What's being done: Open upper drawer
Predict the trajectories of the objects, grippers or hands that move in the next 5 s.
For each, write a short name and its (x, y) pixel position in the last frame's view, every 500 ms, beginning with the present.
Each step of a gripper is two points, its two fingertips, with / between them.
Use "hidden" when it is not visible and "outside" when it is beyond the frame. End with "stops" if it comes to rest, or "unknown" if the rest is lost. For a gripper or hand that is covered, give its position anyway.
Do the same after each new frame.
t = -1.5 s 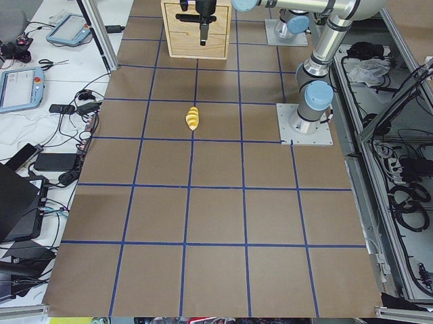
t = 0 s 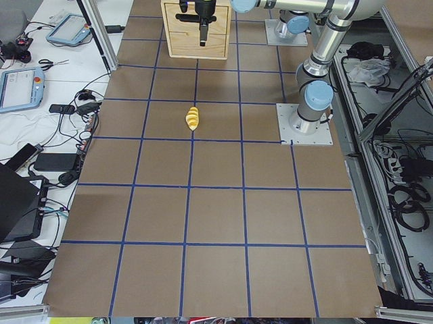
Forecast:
wooden drawer with black handle: (196, 19) (196, 19) (196, 19) (196, 19) (196, 19) (196, 19) (196, 19) (195, 25) (194, 34) (194, 38) (194, 38)
black robot gripper: (202, 46)/(203, 43) (200, 40)/(199, 38) (193, 36)/(191, 34) (191, 36)/(189, 34) (191, 40)/(188, 38) (189, 50)/(186, 49) (187, 61)/(184, 59) (191, 60)/(189, 58) (200, 51)/(200, 48) (203, 47)/(203, 43) (201, 46)/(201, 42)

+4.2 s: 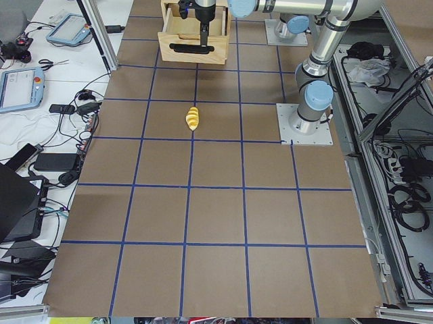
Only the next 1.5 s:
black robot gripper: (204, 47)/(204, 44) (203, 46)/(203, 43) (199, 46)/(199, 42) (194, 45)/(194, 42)

